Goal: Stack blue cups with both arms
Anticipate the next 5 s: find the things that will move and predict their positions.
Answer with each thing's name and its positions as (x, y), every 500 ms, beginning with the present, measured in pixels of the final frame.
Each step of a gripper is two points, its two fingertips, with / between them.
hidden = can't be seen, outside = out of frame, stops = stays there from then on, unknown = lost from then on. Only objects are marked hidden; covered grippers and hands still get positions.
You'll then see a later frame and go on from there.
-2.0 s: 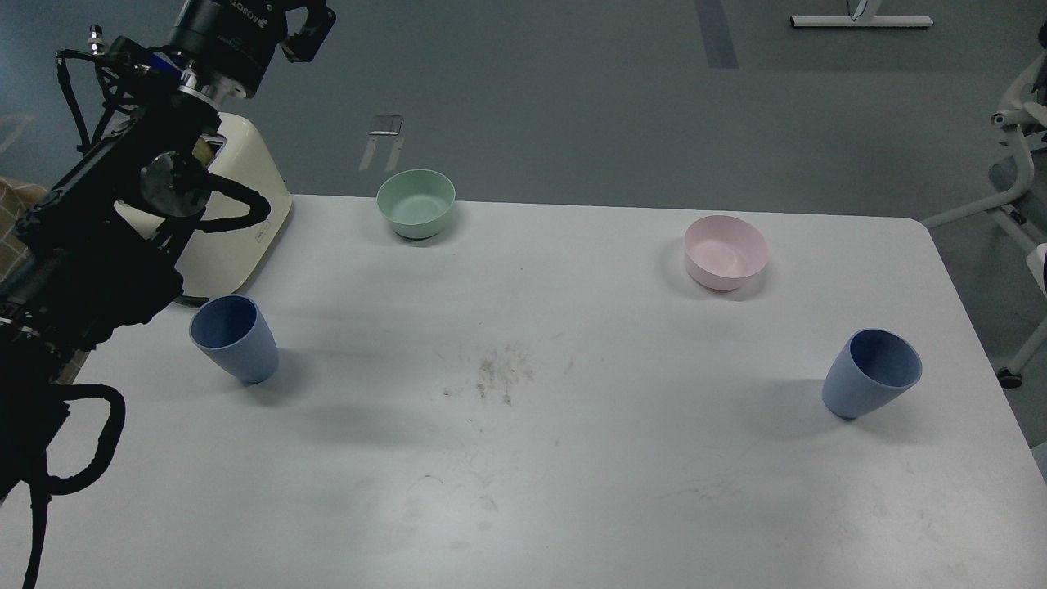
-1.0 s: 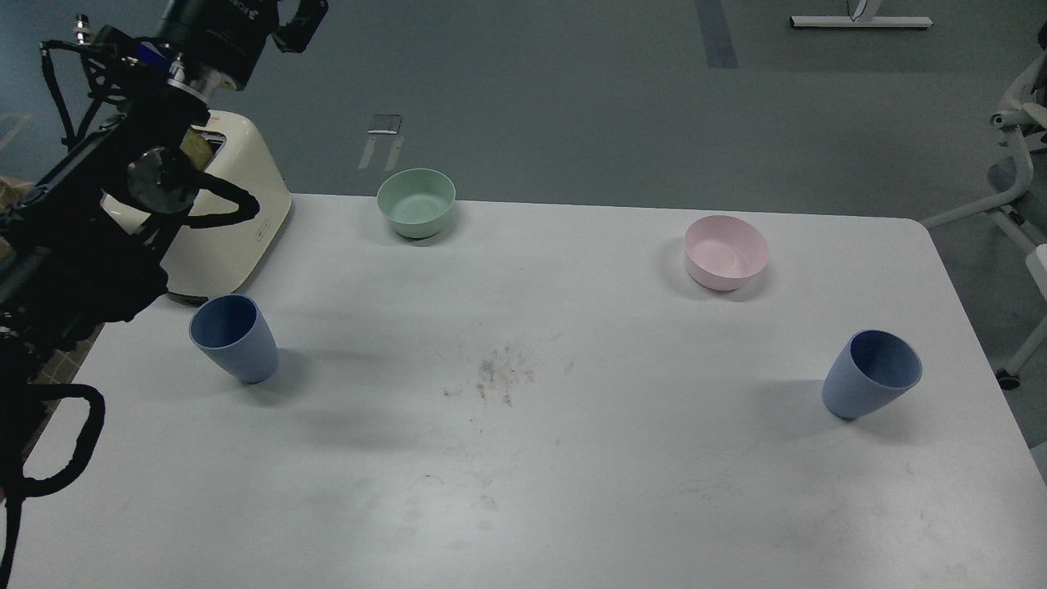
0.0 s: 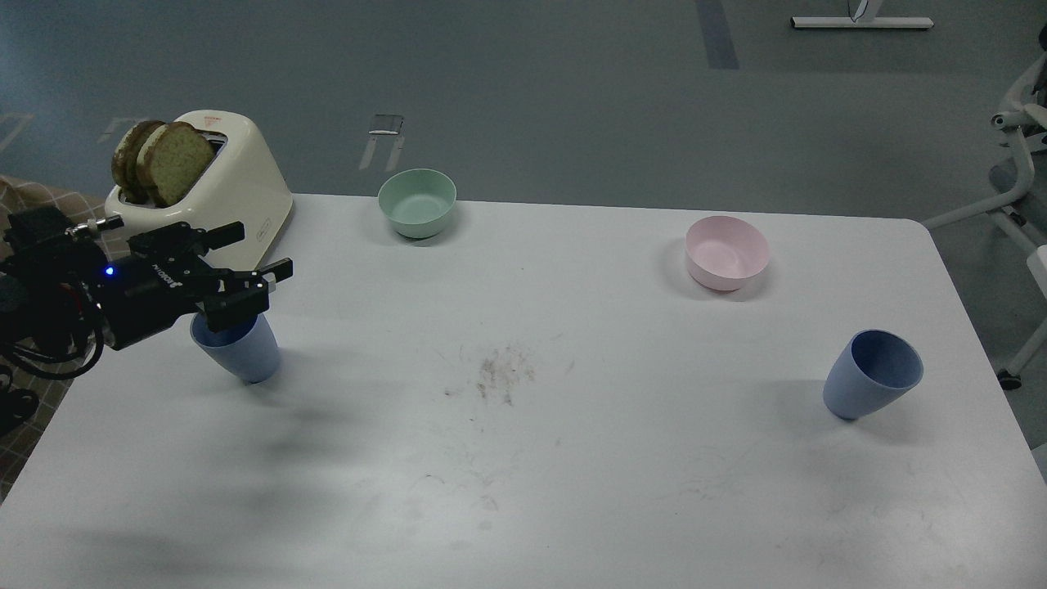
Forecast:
blue cup: (234, 339) (235, 339) (237, 339) (239, 339) (256, 308) (305, 270) (503, 298) (545, 329) (544, 344) stops
robot's left gripper: (299, 267)/(255, 233) (221, 289)/(175, 264) (223, 300)/(184, 280) (218, 306)/(211, 302) (218, 297)/(218, 297) (273, 219)/(273, 219) (504, 243)/(504, 243) (546, 295)/(546, 295) (540, 308)/(539, 306) (554, 324)/(535, 289) (544, 168)/(501, 147)

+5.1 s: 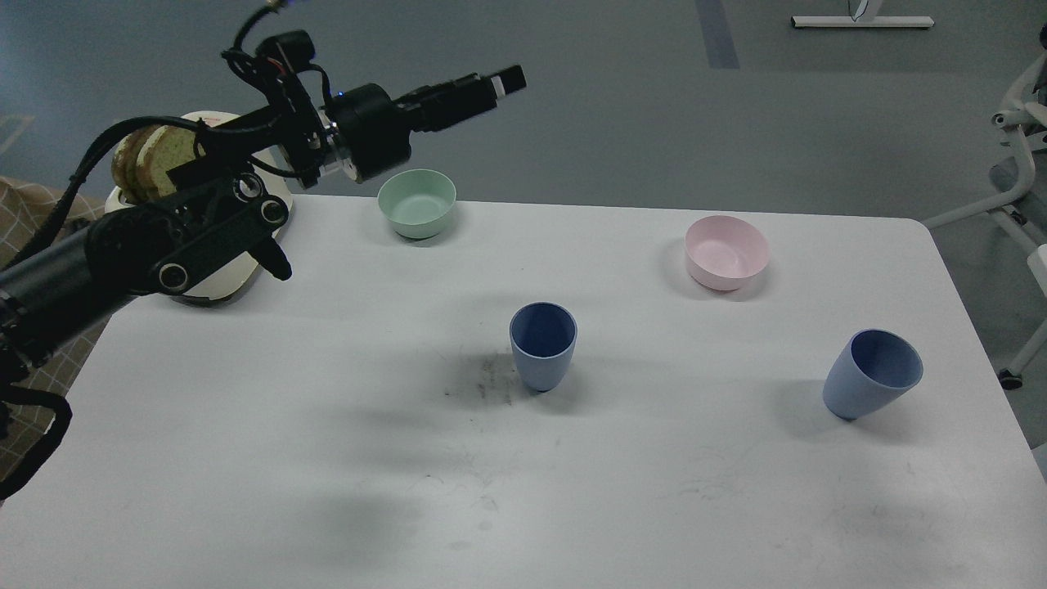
blue cup: (872, 373) (872, 373) (872, 373) (872, 373) (872, 373) (872, 373) (870, 348) (870, 314) (810, 161) (611, 192) (562, 270)
robot's left gripper: (521, 66)/(483, 78) outside/(343, 3) outside outside/(279, 0) outside/(281, 2) outside outside outside stops
robot's right gripper: outside outside outside (918, 266)/(984, 273) (882, 337)/(947, 334) (888, 344)/(918, 343) (886, 349)/(904, 348) (905, 307)/(905, 307) (874, 66)/(874, 66) (620, 176)/(620, 176) (580, 239)/(580, 239)

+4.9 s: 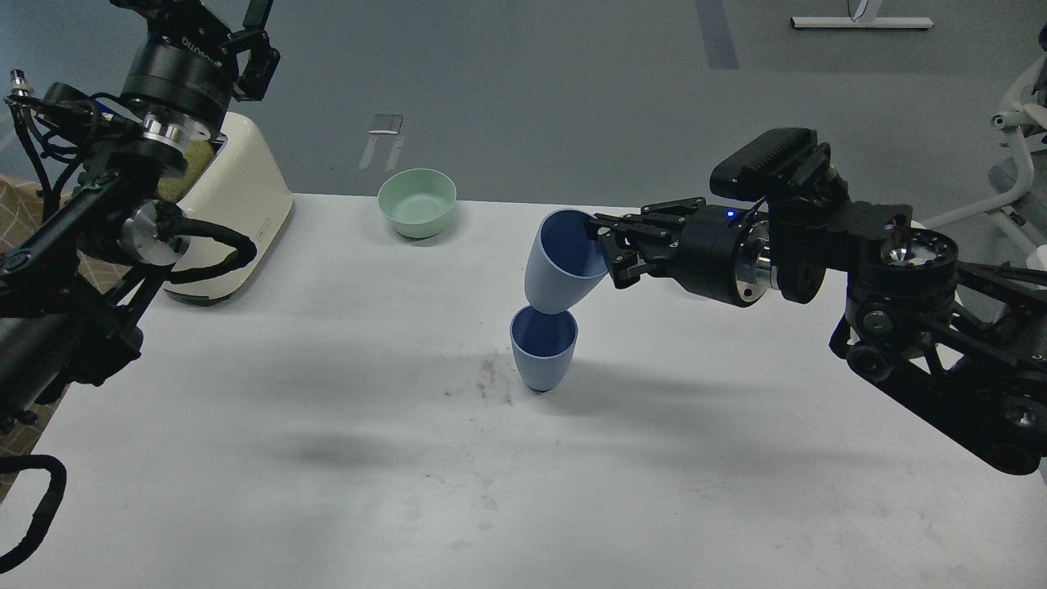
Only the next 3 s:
blue cup: (566, 260) (551, 294) (546, 308) (540, 320) stops
robot's left gripper: outside outside outside outside outside outside outside/(312, 10)
robot's right gripper: (587, 232)/(587, 232) (570, 263)/(570, 263) (570, 271)/(571, 271) (571, 280)/(587, 271) (557, 265)/(615, 236) outside outside

